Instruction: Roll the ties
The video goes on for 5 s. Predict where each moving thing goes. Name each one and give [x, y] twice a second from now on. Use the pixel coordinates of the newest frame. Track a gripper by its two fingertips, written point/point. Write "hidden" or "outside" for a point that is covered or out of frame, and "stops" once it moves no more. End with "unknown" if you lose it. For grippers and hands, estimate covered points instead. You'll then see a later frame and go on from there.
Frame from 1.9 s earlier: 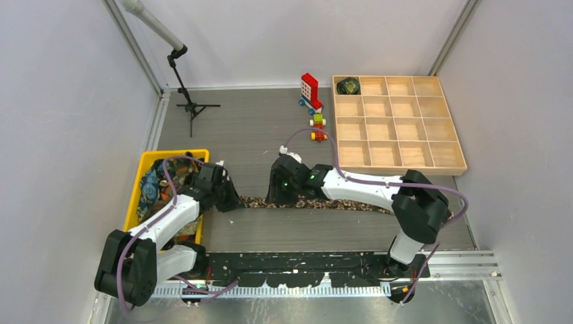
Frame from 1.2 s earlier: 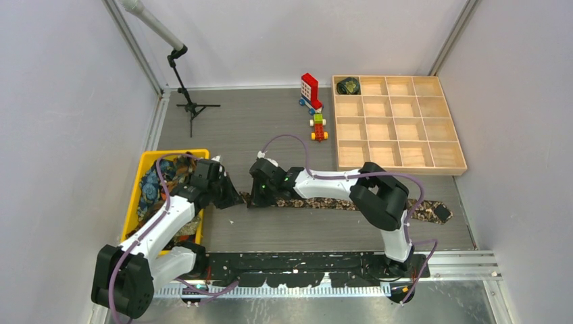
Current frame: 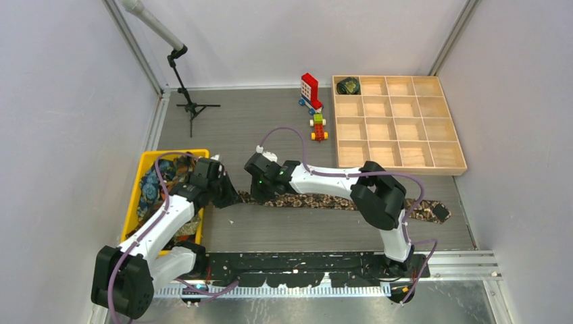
brown floral patterned tie: [345, 203] [342, 202] [338, 201] stops
robot's right gripper: [251, 200]/[252, 200] [252, 202]/[252, 202] [246, 202]/[246, 202] [240, 198]/[240, 198] [247, 204]/[247, 204] [238, 193]/[239, 193] [240, 197]/[241, 197] [243, 202]/[243, 202] [238, 201]/[238, 202] [258, 182]/[258, 182] [269, 187]/[269, 187]

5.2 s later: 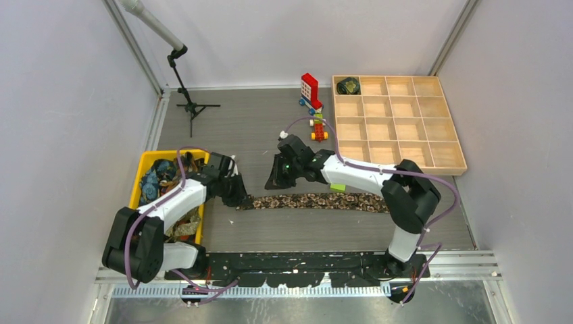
robot's left gripper: [249, 204]/[251, 203] [248, 205]/[255, 203] [252, 204]/[253, 204] [251, 204]/[254, 203] [245, 196]/[249, 195] [245, 204]/[247, 203] [245, 204]/[248, 203] [243, 203]/[247, 202] [228, 201]/[243, 198] [231, 205]/[241, 201] [236, 203]/[243, 199]
robot's right gripper: [267, 188]/[267, 188] [253, 190]/[254, 190] [250, 194]/[251, 194] [251, 197]/[252, 198] [253, 200]/[254, 201] [253, 201]/[254, 201] [251, 198]/[252, 198] [254, 201]/[255, 201] stops

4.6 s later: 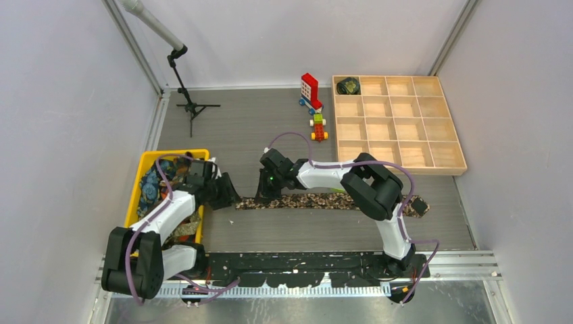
robot's left gripper: [231, 203]/[240, 200] [237, 203]/[243, 199] [241, 200]/[244, 198] [240, 201]/[241, 201] [237, 200]/[238, 200] [235, 198]/[236, 198] [234, 194]/[235, 194] [235, 194]/[236, 193] [238, 196]/[239, 196] stops
robot's right gripper: [256, 202]/[256, 202] [255, 202]/[256, 202] [255, 202]/[255, 202] [255, 201]/[256, 201] [247, 198]/[248, 198] [246, 202]/[247, 202] [239, 198]/[240, 199] [236, 198]/[237, 199] [239, 201]/[240, 202] [249, 201]/[250, 201] [253, 200]/[254, 200]

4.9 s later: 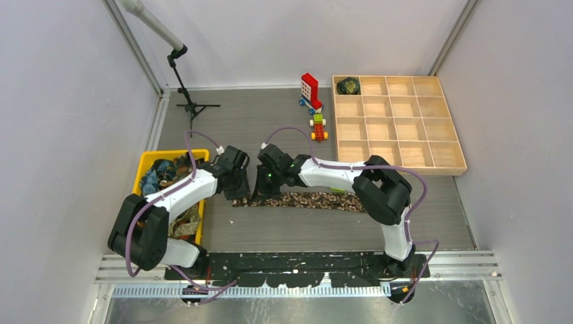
robot's left gripper: [241, 197]/[248, 196] [243, 196]/[249, 194] [242, 193]/[244, 193] [231, 191]/[235, 189] [221, 196]/[235, 191] [224, 201]/[237, 197] [228, 203]/[239, 199] [228, 204]/[240, 200] [227, 204]/[240, 200] [225, 198]/[241, 194] [230, 197]/[241, 191]

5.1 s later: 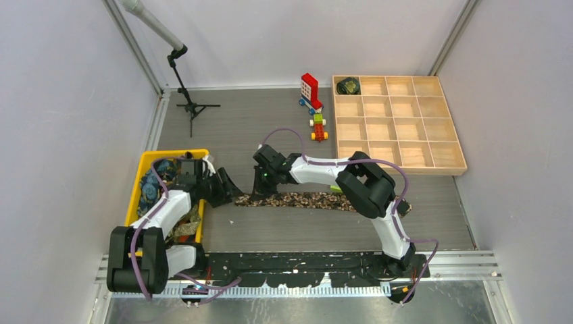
robot's right gripper: [252, 200]/[253, 200] [252, 200]/[253, 200] [252, 200]/[253, 200] [252, 200]/[253, 200] [252, 200]/[253, 200] [252, 199]/[253, 199] [251, 198]/[252, 198] [244, 198]/[245, 198] [238, 198]/[239, 198] [238, 199]/[239, 199] [244, 199]/[245, 200]

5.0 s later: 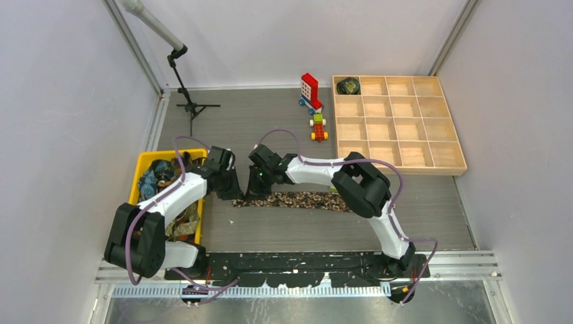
robot's left gripper: [239, 197]/[241, 197] [240, 196]/[246, 195] [240, 194]/[247, 192] [239, 190]/[242, 190] [227, 188]/[229, 187] [222, 194]/[224, 193] [221, 198]/[227, 195] [225, 201]/[238, 196] [231, 202]/[242, 198] stops

